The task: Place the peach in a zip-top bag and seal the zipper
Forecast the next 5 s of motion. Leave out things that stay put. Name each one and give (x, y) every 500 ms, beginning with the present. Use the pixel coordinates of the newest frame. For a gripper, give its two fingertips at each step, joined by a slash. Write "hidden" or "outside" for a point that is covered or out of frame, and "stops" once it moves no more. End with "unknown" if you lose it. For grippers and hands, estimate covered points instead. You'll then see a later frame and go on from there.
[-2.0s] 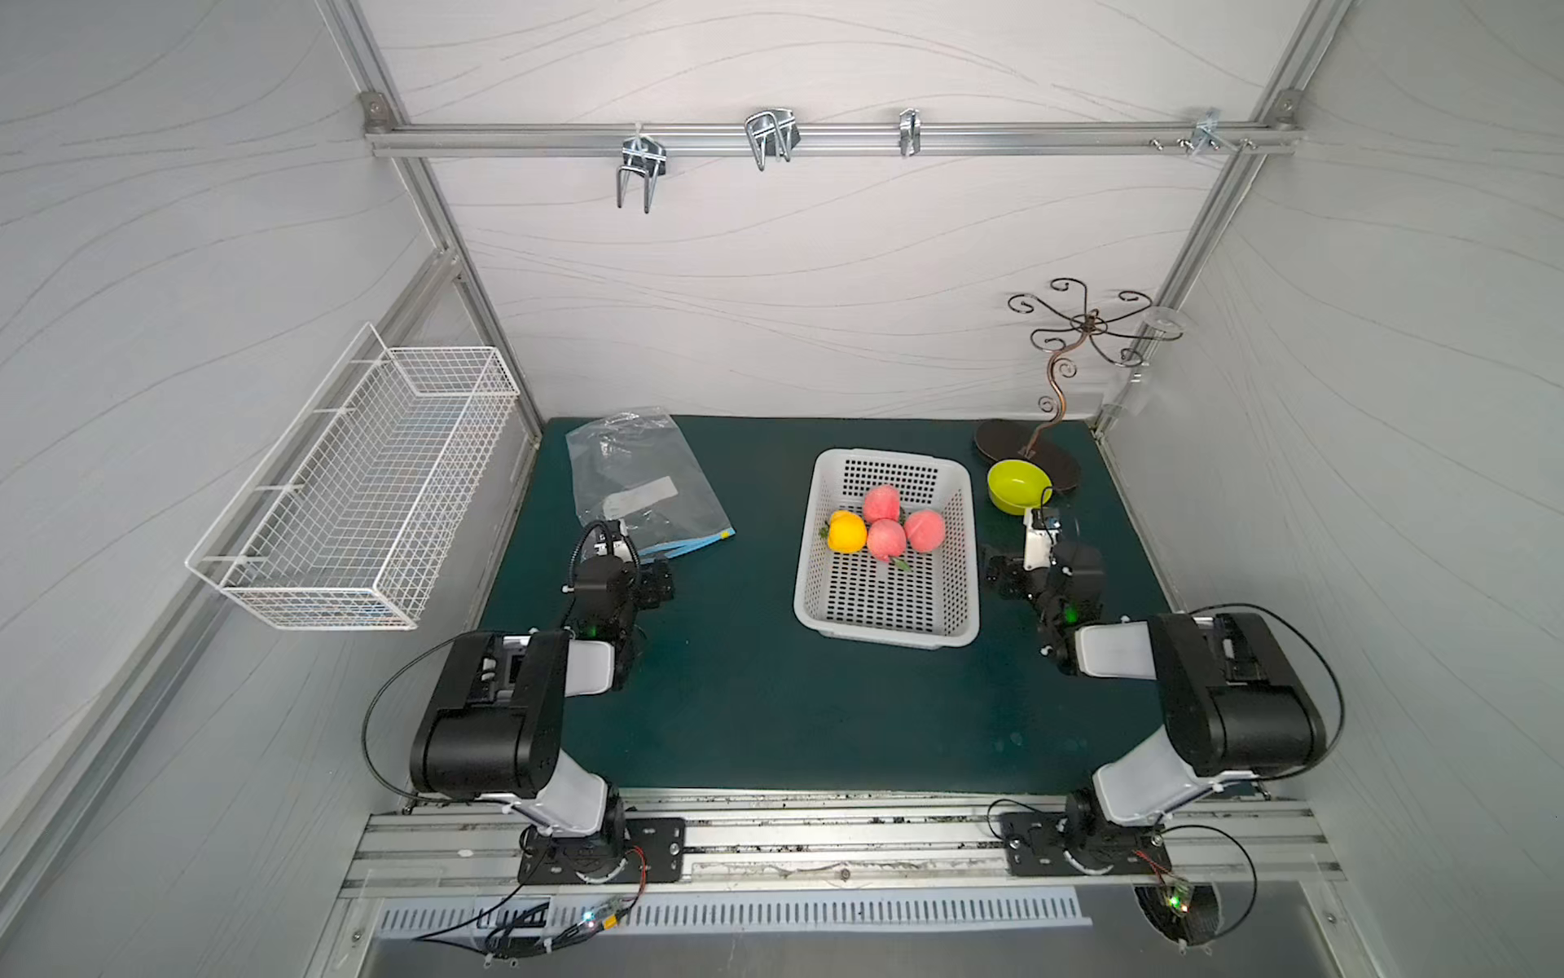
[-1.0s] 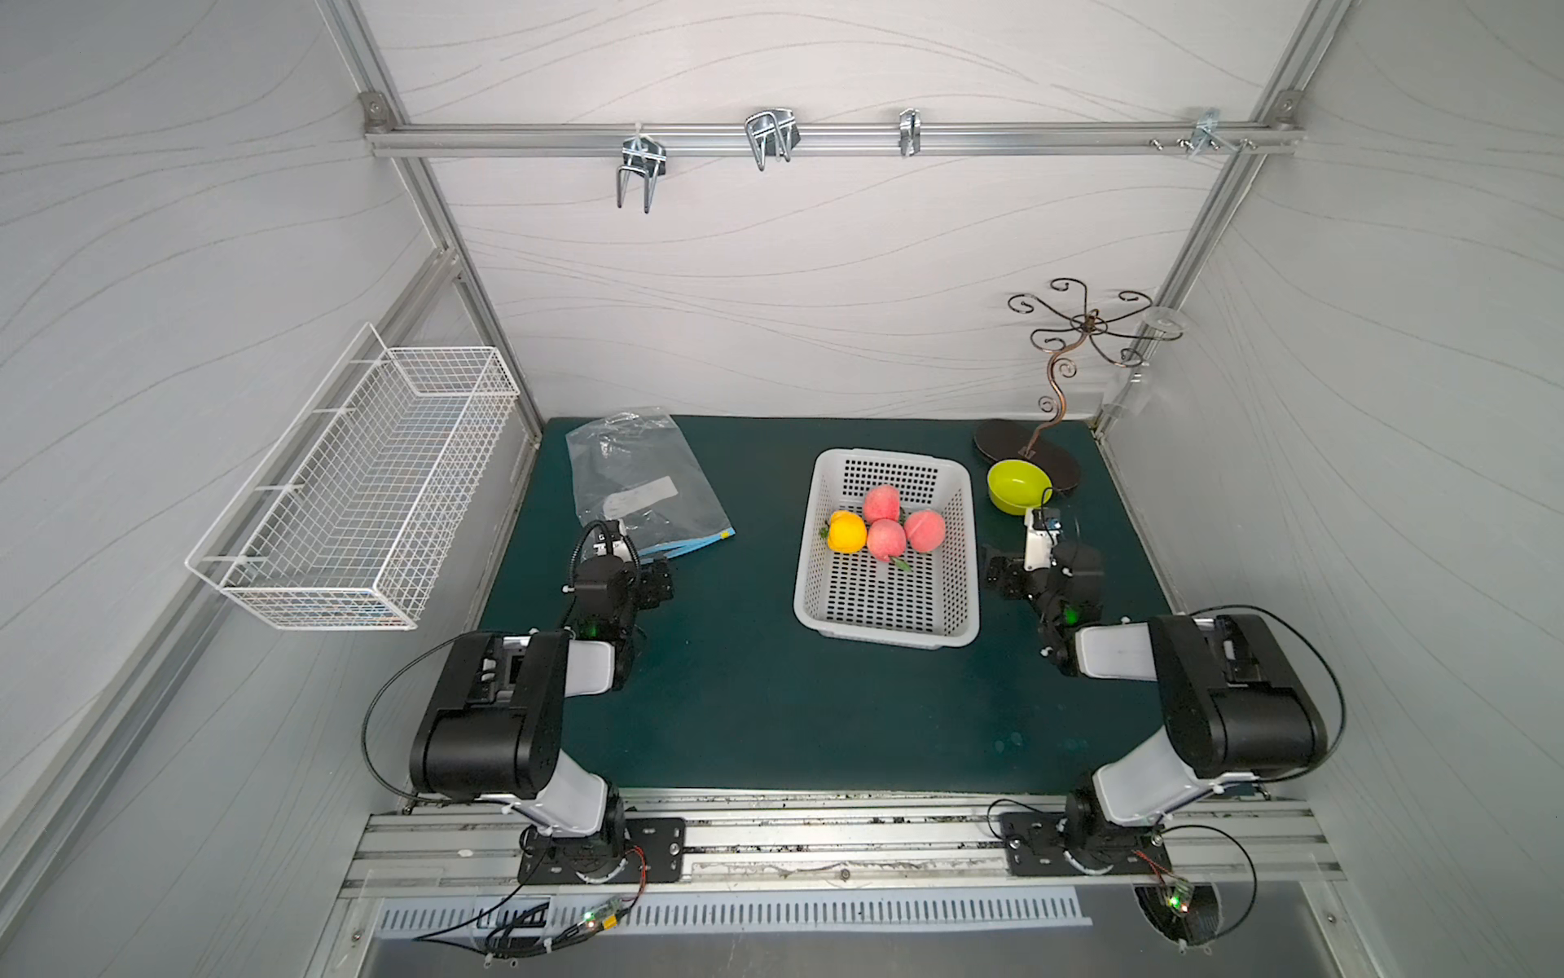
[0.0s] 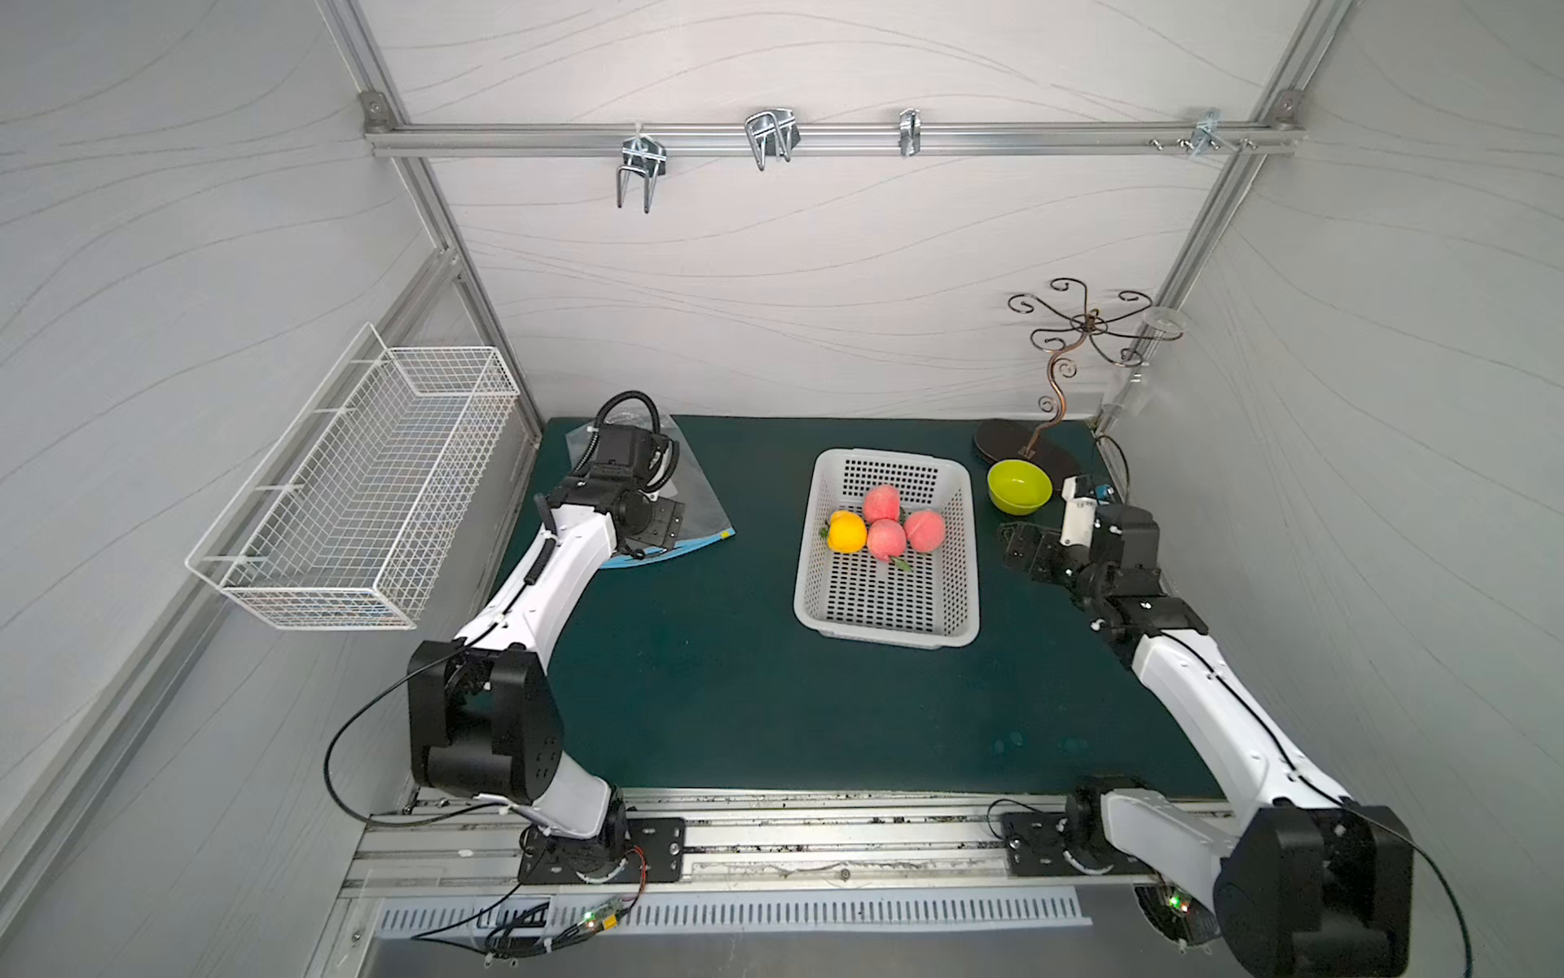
clear zip-top bag: (645, 487) (645, 487) (645, 485) (637, 478) (641, 479) (659, 501) (677, 527) (693, 542) (687, 554) (707, 560) (709, 560)
left gripper: (679, 509)/(670, 545) (696, 543)/(668, 578) (703, 548)/(669, 584) (692, 546)/(673, 568) (687, 511)/(678, 523) (696, 507)/(690, 516) (708, 522)/(705, 530) (711, 528)/(709, 535) (700, 512)/(697, 519) (710, 525)/(708, 532) (720, 526)/(717, 533)
right gripper: (1002, 526)/(1000, 560) (994, 534)/(993, 568) (1004, 535)/(1002, 570) (1004, 535)/(1000, 568) (983, 527)/(992, 562) (891, 520)/(903, 550) (776, 515)/(785, 536) (748, 513)/(756, 528) (775, 518)/(783, 533) (789, 534)/(800, 549) (812, 508)/(831, 530)

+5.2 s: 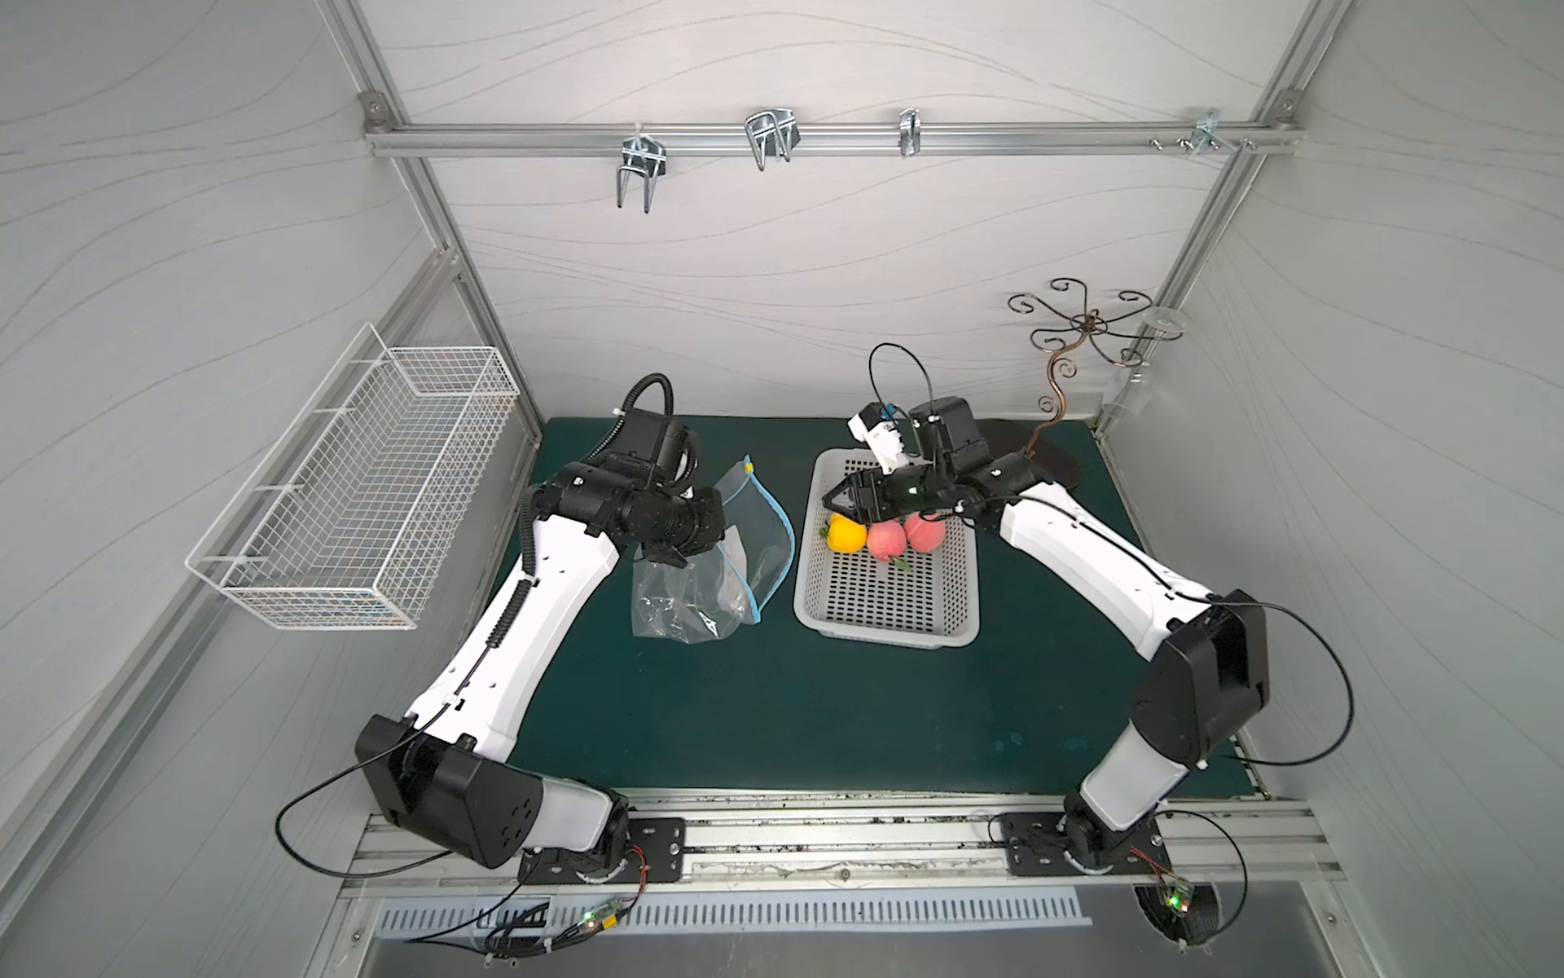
pink peach: (887, 540) (887, 540) (887, 540) (888, 529) (863, 508) (801, 507) (763, 518) (729, 545) (693, 579) (672, 599) (672, 599)
right gripper: (821, 496)/(843, 521) (858, 513)/(877, 538) (866, 524)/(887, 547) (875, 517)/(891, 539) (862, 496)/(863, 518) (808, 497)/(798, 517) (765, 506)/(756, 527) (784, 505)/(782, 528) (813, 504)/(822, 528) (832, 509)/(846, 533) (833, 521)/(848, 545)

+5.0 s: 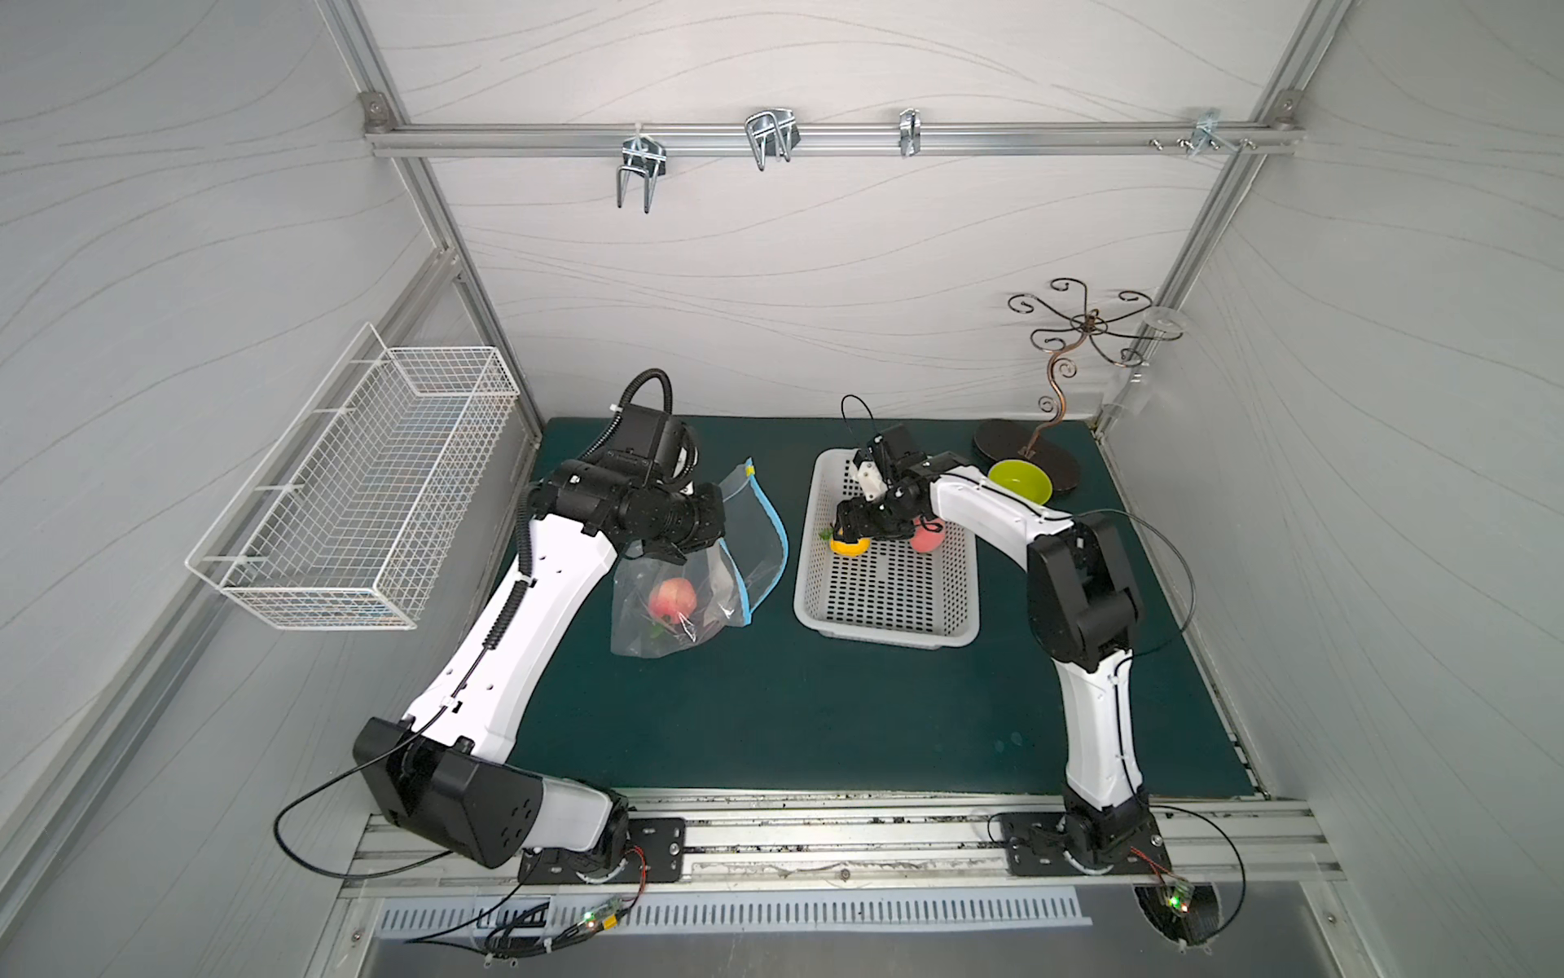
yellow fruit: (848, 535) (848, 509) (836, 488) (775, 515) (741, 544) (697, 606) stops
pink peach: hidden hidden (882, 509) (882, 509) (882, 509) (882, 509) (882, 509) (882, 509) (881, 508) (875, 493) (838, 488)
right gripper: (833, 521)/(848, 545) (838, 499)/(842, 518) (835, 478)/(827, 498) (779, 505)/(770, 525) (758, 511)/(756, 535) (764, 511)/(779, 538) (845, 474)/(863, 501) (856, 484)/(873, 510) (863, 492)/(880, 513) (864, 481)/(871, 499) (835, 474)/(829, 494)

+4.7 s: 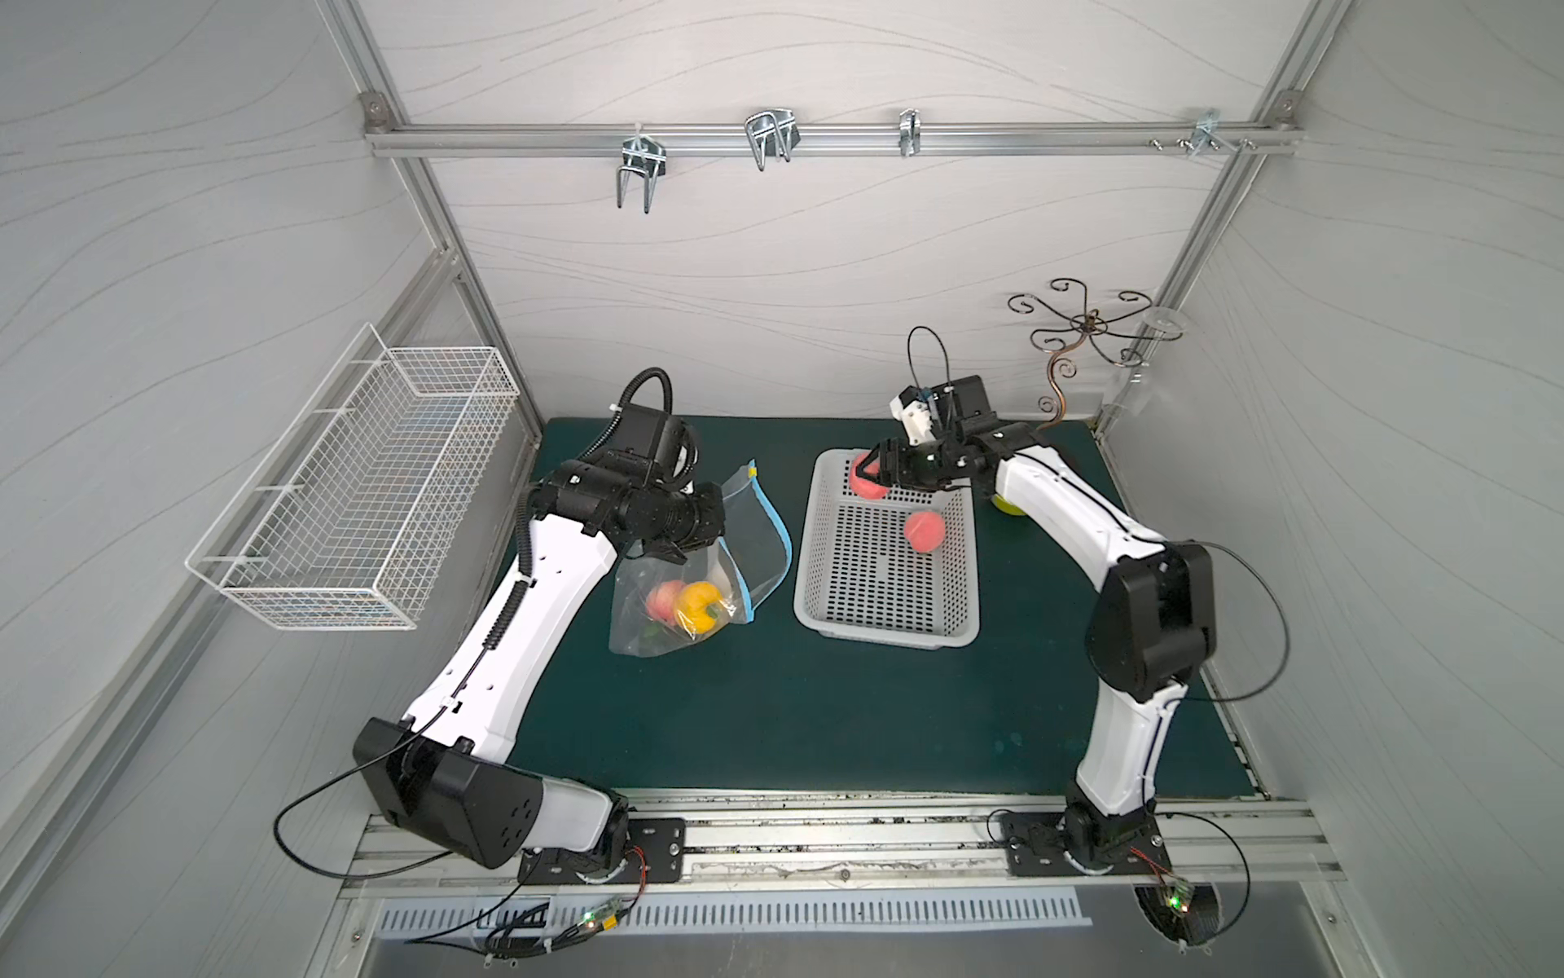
pink peach: (870, 477) (811, 498) (755, 518) (742, 554) (732, 581) stops
pink peach: (926, 531) (926, 531) (926, 531) (926, 531) (926, 531) (926, 531) (926, 531) (921, 532) (897, 515) (832, 470) (761, 495)
right gripper: (865, 462)/(860, 482) (808, 485)/(801, 504) (755, 505)/(745, 525) (778, 487)/(788, 509) (825, 476)/(845, 502) (878, 490)/(894, 516) (891, 511)/(920, 525) (897, 524)/(932, 532) (882, 505)/(903, 516) (831, 456)/(824, 475) (759, 474)/(759, 494)

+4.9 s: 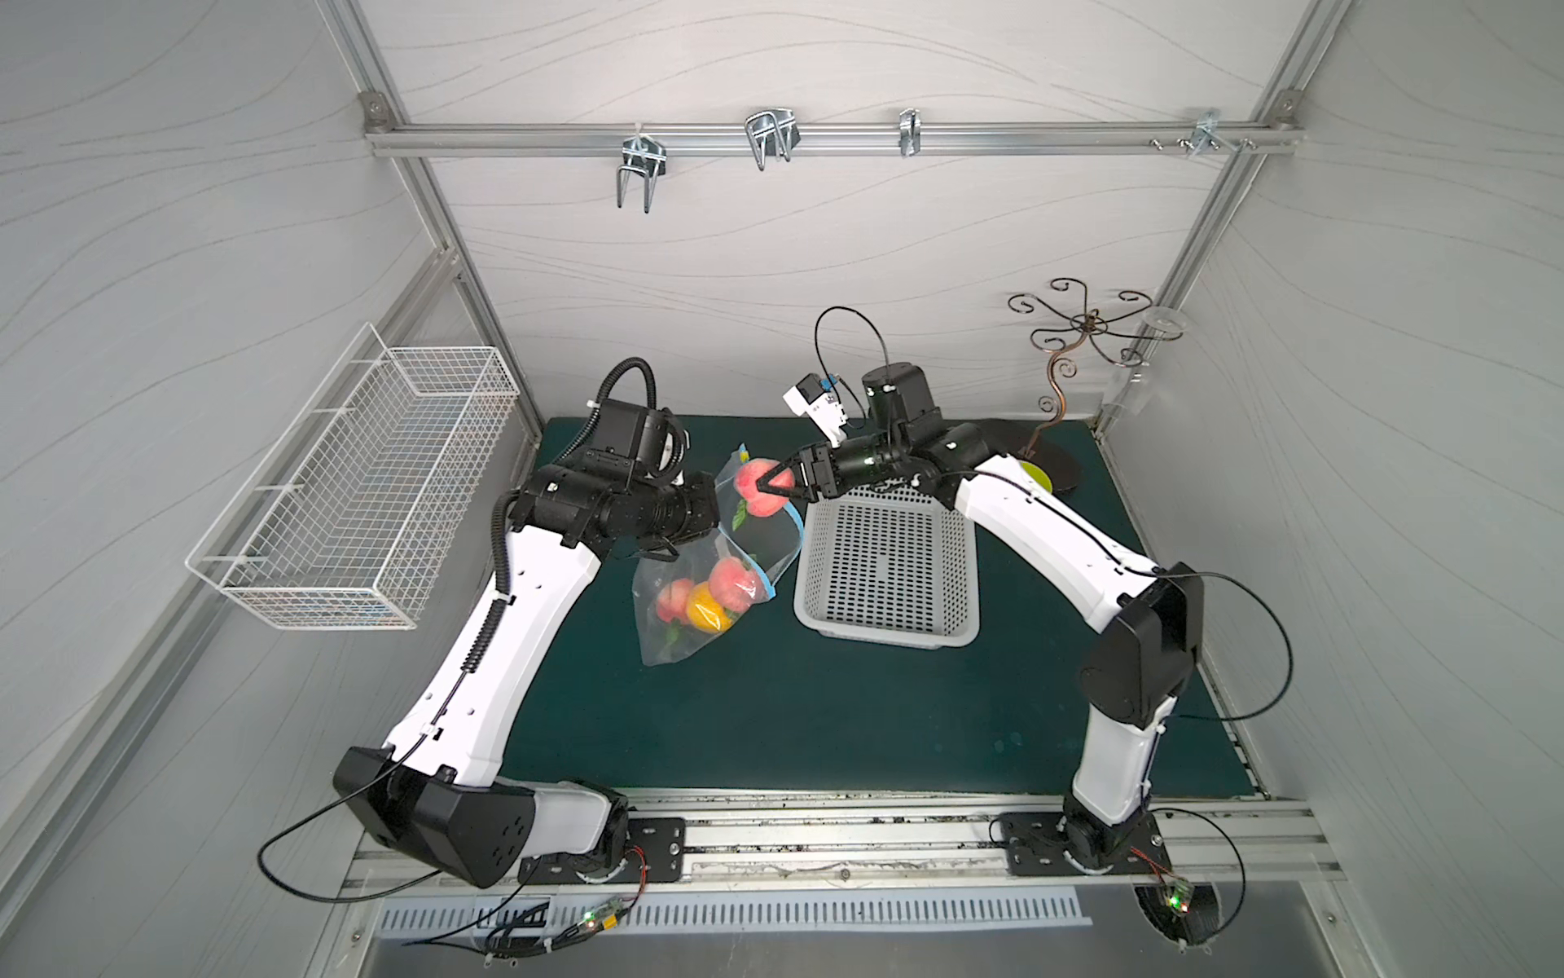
clear zip-top bag: (713, 557) (712, 554) (707, 547) (722, 543) (742, 550) (744, 559) (741, 564) (736, 567) (729, 570) (742, 573) (750, 577)
pink peach: (679, 601) (678, 598) (674, 593) (690, 585) (709, 585) (713, 589) (716, 591) stops
pink peach: (762, 487) (757, 520) (750, 532) (758, 536) (769, 552) (762, 566) (751, 565) (741, 562) (732, 565) (750, 561) (760, 560)
left gripper: (719, 516)/(716, 523) (712, 508)/(709, 515) (705, 501)/(702, 508) (716, 501)/(713, 509) (729, 512)/(727, 519) (733, 521)/(730, 528) (747, 528)/(745, 535) (755, 535)/(753, 543) stops
right gripper: (765, 472)/(758, 491) (743, 479)/(763, 500) (754, 486)/(788, 509) (794, 479)/(826, 504) (817, 484)/(846, 508) (811, 528)/(830, 547) (779, 563)/(785, 581) (763, 540)/(770, 557) (759, 518)/(765, 537) (809, 483)/(808, 508) (820, 474)/(822, 509)

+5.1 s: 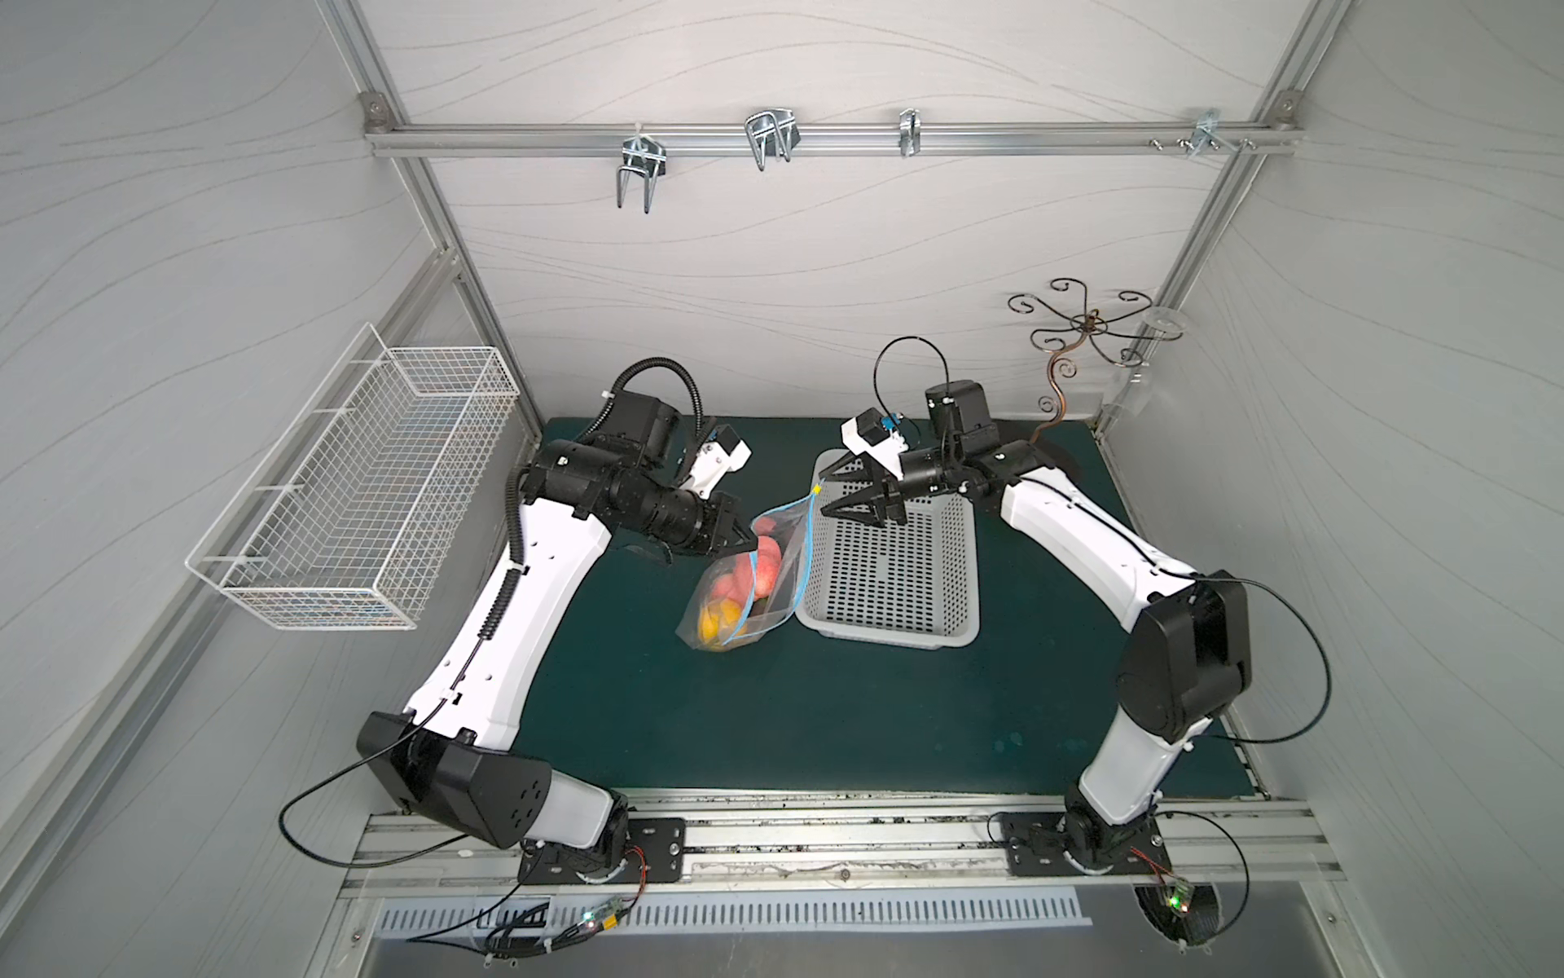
clear zip-top bag: (750, 577) (750, 580) (749, 583) (736, 577) (717, 591) (716, 603) (712, 606) (717, 610) (722, 599) (741, 561) (759, 526)
yellow fruit: (721, 621) (722, 630) (723, 636) (709, 631) (695, 635) (692, 643) (688, 645) (690, 654) (697, 658) (694, 622) (701, 584)
pink peach: (753, 582) (753, 589) (754, 595) (753, 592) (741, 603) (738, 611) (736, 613) (741, 619) (746, 617) (754, 587) (760, 559)
pink peach: (760, 560) (763, 567) (765, 573) (775, 579) (770, 589) (770, 596) (768, 600) (769, 607) (772, 609) (774, 591) (781, 564)
left gripper: (758, 540)/(755, 548) (759, 539)/(755, 548) (757, 525)/(744, 543) (748, 474)/(728, 509) (759, 502)/(724, 536) (774, 517)/(746, 542) (780, 528)/(767, 539) (786, 525)/(778, 533) (778, 514)/(772, 522) (748, 500)/(743, 507) (709, 478)/(704, 486)
right gripper: (819, 474)/(821, 511) (817, 486)/(817, 507) (816, 495)/(814, 504) (802, 494)/(802, 501) (783, 514)/(783, 524) (780, 539)/(780, 546) (779, 540)/(779, 548) (783, 535)/(783, 542) (799, 515)/(799, 522) (835, 482)/(835, 489) (856, 459)/(856, 466)

